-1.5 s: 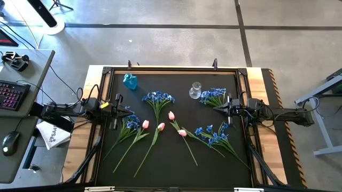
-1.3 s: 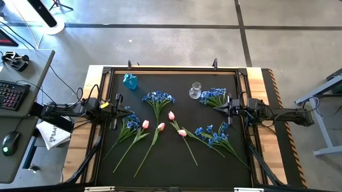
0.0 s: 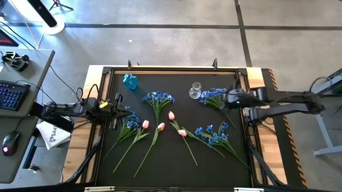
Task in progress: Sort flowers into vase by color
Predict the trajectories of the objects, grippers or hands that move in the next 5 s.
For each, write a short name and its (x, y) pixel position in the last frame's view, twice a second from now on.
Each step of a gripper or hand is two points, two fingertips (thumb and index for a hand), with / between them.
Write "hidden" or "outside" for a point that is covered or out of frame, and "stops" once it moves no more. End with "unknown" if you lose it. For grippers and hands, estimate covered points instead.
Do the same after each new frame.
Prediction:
blue flower bunch: (216, 102) (216, 102) (216, 102) (215, 100) (213, 88) (211, 72) (211, 68) (203, 69) (200, 70) (198, 72) (197, 74)
right gripper: (219, 108)/(219, 105) (216, 108)/(222, 102) (216, 110)/(223, 105) (219, 107)/(221, 105) (216, 95)/(217, 94) (209, 82)/(211, 80) (207, 76)/(208, 74) (202, 78)/(203, 77) (200, 80)/(201, 78) (198, 80)/(199, 78) (197, 81)/(198, 79)

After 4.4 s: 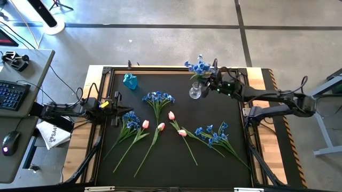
blue flower bunch: (199, 71) (197, 73) (194, 76) (191, 79) stops
left gripper: (134, 108)/(134, 109) (134, 108)/(134, 109) (134, 108)/(134, 109) (134, 105)/(134, 106) (137, 102)/(137, 103) (137, 120)/(141, 123) (137, 134)/(144, 140) (133, 137)/(141, 142) (129, 139)/(137, 145) (126, 142)/(134, 147) (128, 144)/(131, 146)
right gripper: (198, 80)/(199, 78) (197, 81)/(198, 79) (200, 84)/(203, 75) (207, 84)/(211, 77) (201, 105)/(204, 99) (196, 120)/(197, 114) (191, 132)/(192, 125) stops

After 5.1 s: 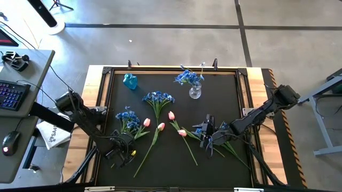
pink tulip: (133, 140) (136, 142) (144, 127) (141, 101) (130, 79) (120, 60) (126, 58) (128, 60) (131, 65) stops
left gripper: (128, 145)/(130, 146) (132, 145)/(134, 146) (141, 131)/(142, 132) (139, 104)/(140, 106) (130, 81)/(131, 83) (121, 63)/(122, 64) (125, 60)/(127, 61) (127, 60)/(129, 61) (125, 62)/(130, 67) (135, 82)/(138, 87) (144, 108)/(143, 111)
right gripper: (191, 132)/(192, 126) (191, 132)/(192, 126) (191, 132)/(192, 126) (191, 132)/(192, 126) (191, 132)/(192, 126) (191, 132)/(192, 126) (191, 132)/(192, 126) (191, 132)/(192, 126) (191, 132)/(192, 126) (192, 135)/(194, 128) (203, 141)/(205, 134)
hand of passer-by on the left: outside outside outside outside outside outside outside (231, 1)/(227, 5) (263, 16)/(260, 24) (280, 49)/(276, 55) (312, 102)/(306, 108)
hand of passer-by on the right: outside outside outside outside outside outside outside outside (303, 36)/(306, 39) (319, 72)/(322, 76) outside

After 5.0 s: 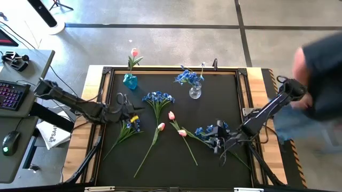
blue flower bunch: (221, 142) (221, 142) (221, 142) (221, 142) (219, 139) (210, 140) (204, 132) (221, 106) (216, 90) (212, 75) (209, 72)
left gripper: (144, 108)/(143, 111) (151, 119)/(149, 123) stops
right gripper: (203, 141)/(205, 134) (219, 144)/(224, 136) (223, 147)/(229, 139) (223, 148)/(228, 142) (224, 144)/(226, 142) (217, 143)/(218, 141) (208, 134)/(209, 132) (222, 111)/(223, 109) (215, 98)/(217, 96) (208, 85)/(210, 83) (205, 81)/(207, 79)
hand of passer-by on the left: (312, 102)/(306, 108) (337, 167)/(332, 175) outside outside outside outside outside outside outside outside outside

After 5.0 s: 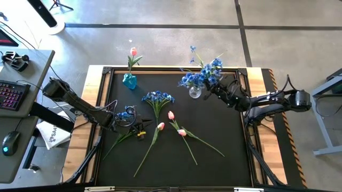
blue flower bunch: (209, 72) (209, 76) (207, 79) (202, 80) (196, 80) stops
left gripper: (152, 119)/(150, 124) (152, 119)/(150, 124) (152, 119)/(150, 124) (152, 119)/(150, 124) (152, 119)/(150, 124) (152, 119)/(150, 124) (152, 119)/(150, 124) (152, 119)/(150, 124) (144, 125)/(144, 130) (136, 130)/(138, 136) (122, 134)/(128, 140)
right gripper: (205, 81)/(207, 79) (205, 82)/(206, 81) (204, 84)/(206, 82) (202, 85)/(203, 83) (197, 84)/(198, 82) (201, 86)/(203, 82) (205, 89)/(209, 82) (209, 92)/(215, 83) (205, 110)/(210, 100) (201, 128)/(205, 118) (199, 134)/(203, 125)

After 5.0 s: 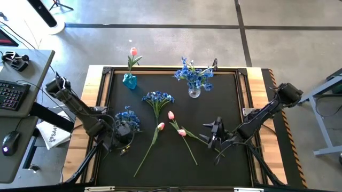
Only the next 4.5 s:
pink tulip: (151, 147) (151, 147) (151, 147) (151, 147) (151, 147) (150, 146) (149, 145) (147, 140) (137, 121) (127, 102)
left gripper: (122, 134)/(128, 140) (127, 137)/(134, 143) (138, 140)/(146, 146) (145, 138)/(154, 144) (146, 140)/(155, 146) (147, 141)/(154, 146) (148, 141)/(152, 144) (147, 138)/(149, 139) (137, 118)/(139, 120) (128, 99)/(129, 100)

